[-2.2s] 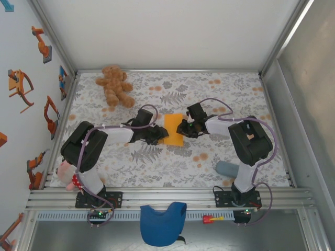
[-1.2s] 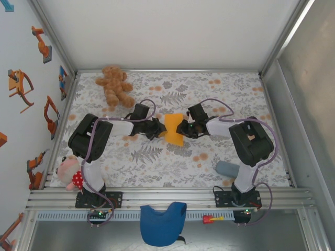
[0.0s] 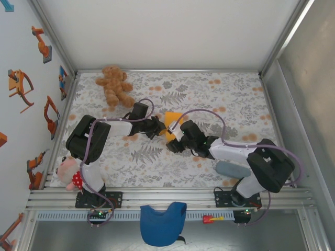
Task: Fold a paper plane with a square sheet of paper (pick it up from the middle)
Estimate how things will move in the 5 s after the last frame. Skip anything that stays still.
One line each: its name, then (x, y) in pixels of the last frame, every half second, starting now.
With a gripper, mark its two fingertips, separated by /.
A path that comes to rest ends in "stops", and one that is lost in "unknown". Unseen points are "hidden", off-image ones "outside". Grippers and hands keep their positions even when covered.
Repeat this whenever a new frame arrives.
orange sheet of paper: (173, 128) (173, 128) (172, 129) (169, 131) (166, 134) stops
robot's left gripper: (167, 131)/(167, 130) (168, 131)/(168, 131) (168, 132)/(168, 131) (157, 125)/(160, 122) (165, 126)/(167, 124) (165, 130)/(166, 129) stops
robot's right gripper: (168, 143)/(175, 136) (171, 141)/(175, 135) (171, 137)/(171, 136) (167, 142)/(167, 142) (164, 145)/(164, 145) (166, 145)/(166, 145) (170, 143)/(170, 143) stops

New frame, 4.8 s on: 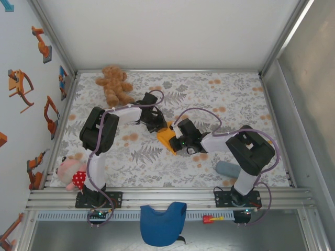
robot's left gripper: (166, 130)/(167, 129) (162, 127)/(164, 126) (163, 134)/(164, 133) (165, 137)/(166, 136) (163, 139)/(164, 139) stops
robot's right gripper: (170, 142)/(170, 142) (169, 142)/(169, 142) (169, 141)/(169, 141) (169, 141)/(169, 141) (169, 141)/(169, 141) (169, 141)/(169, 141) (173, 136)/(178, 135) (171, 141)/(172, 141) (166, 144)/(166, 144) (167, 145)/(167, 145) (168, 146)/(168, 146)

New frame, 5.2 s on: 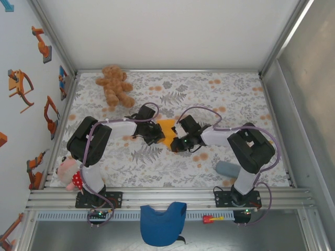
robot's left gripper: (163, 140)/(164, 140) (163, 140)/(164, 139) (163, 139)/(164, 139) (166, 138)/(166, 137) (167, 141)/(168, 141) (162, 137)/(162, 137) (151, 132)/(152, 131) (163, 135)/(164, 135) (165, 138)/(166, 138) (155, 136)/(156, 136) (144, 129)/(148, 127)
robot's right gripper: (171, 150)/(171, 150) (176, 151)/(177, 151) (172, 148)/(172, 148) (172, 148)/(172, 148) (172, 148)/(172, 148) (173, 145)/(173, 145) (172, 145)/(172, 145) (172, 145)/(172, 145) (172, 145)/(173, 145) (173, 145)/(173, 145) (170, 139)/(170, 139)

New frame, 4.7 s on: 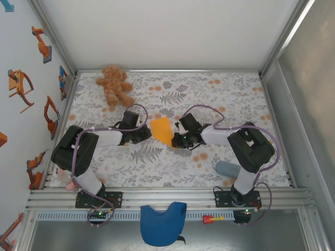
robot's left gripper: (150, 135)/(151, 134) (144, 133)/(150, 129) (152, 140)/(157, 136) (155, 138)/(159, 134) (157, 137)/(160, 134) (158, 134)/(160, 131) (160, 132)/(161, 131) stops
robot's right gripper: (173, 145)/(173, 145) (168, 135)/(168, 135) (169, 137)/(170, 138) (169, 138)/(171, 138) (169, 138)/(171, 138) (169, 137)/(171, 138) (169, 138)/(171, 138) (169, 129)/(174, 128) (166, 142)/(171, 139) (165, 139)/(170, 137) (166, 139)/(169, 137)

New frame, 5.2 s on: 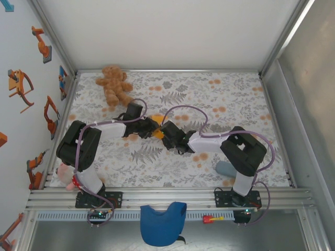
robot's left gripper: (158, 131)/(160, 129) (147, 127)/(152, 121) (150, 133)/(156, 127) (153, 135)/(158, 130) (154, 134)/(160, 130) (154, 135)/(160, 130) (154, 135)/(160, 130) (154, 135)/(161, 131) (154, 136)/(161, 131) (154, 135)/(161, 131) (156, 126)/(163, 122)
robot's right gripper: (167, 138)/(169, 137) (166, 138)/(166, 138) (163, 138)/(163, 138) (162, 140)/(162, 140) (162, 138)/(162, 138) (162, 139)/(162, 139) (163, 139)/(166, 139) (163, 141)/(165, 141) stops

